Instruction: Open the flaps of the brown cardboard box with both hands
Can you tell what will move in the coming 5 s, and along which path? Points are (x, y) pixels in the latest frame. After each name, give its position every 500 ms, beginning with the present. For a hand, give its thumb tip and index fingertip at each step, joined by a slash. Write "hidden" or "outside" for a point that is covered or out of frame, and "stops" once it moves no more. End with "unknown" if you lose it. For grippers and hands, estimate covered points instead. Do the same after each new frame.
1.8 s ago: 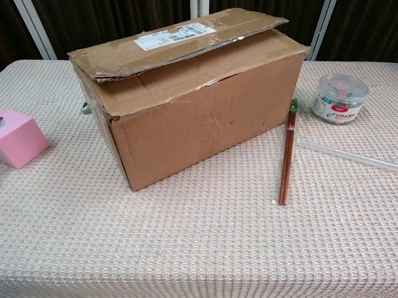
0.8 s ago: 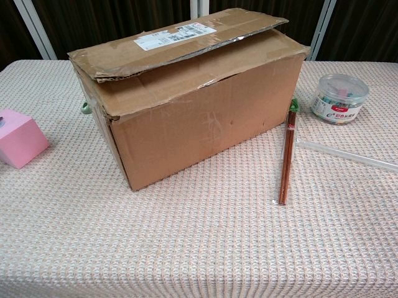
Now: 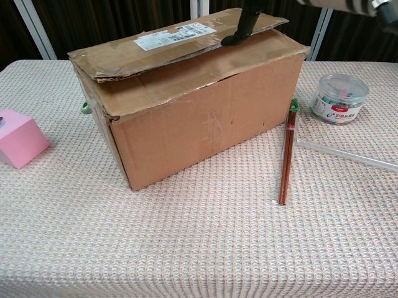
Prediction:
brown cardboard box: (187, 96) (187, 96) (182, 89) (178, 86) (184, 93) (187, 96) stops
left robot hand: outside outside outside outside outside outside (53, 7)/(57, 0) (108, 28)/(113, 14) (149, 31)/(148, 32) (157, 19)/(151, 40) (162, 15)/(148, 41)
right robot hand: (224, 42)/(235, 35) (203, 42)/(216, 33) outside outside outside outside outside outside outside outside outside

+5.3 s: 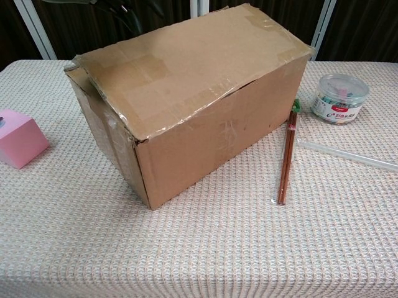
brown cardboard box: (187, 100) (188, 98) (192, 98) (210, 111) (217, 126) (199, 123) stops
left robot hand: (163, 14)/(143, 41) outside outside outside (243, 34)/(262, 21) (196, 32)/(211, 30) (181, 57)/(191, 68) (190, 72)/(197, 78) (212, 83)/(216, 78) (230, 79)/(234, 70) (221, 97)/(228, 82)

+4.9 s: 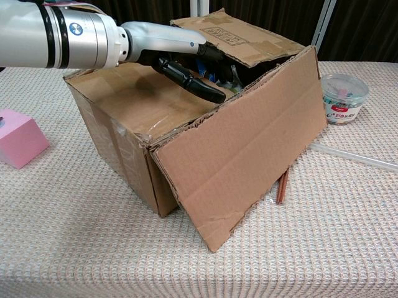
brown cardboard box: (199, 122) (199, 123) (197, 124) (195, 120) (186, 117) (177, 119) (181, 133) (190, 129) stops
left robot hand: (223, 98)/(231, 81) (214, 94)/(216, 84) (211, 71)/(214, 74) (210, 23)/(213, 32) outside outside outside outside outside outside outside
right robot hand: outside outside outside outside outside outside outside outside (158, 70)/(170, 59) (188, 64)/(201, 55) (224, 20)/(237, 13)

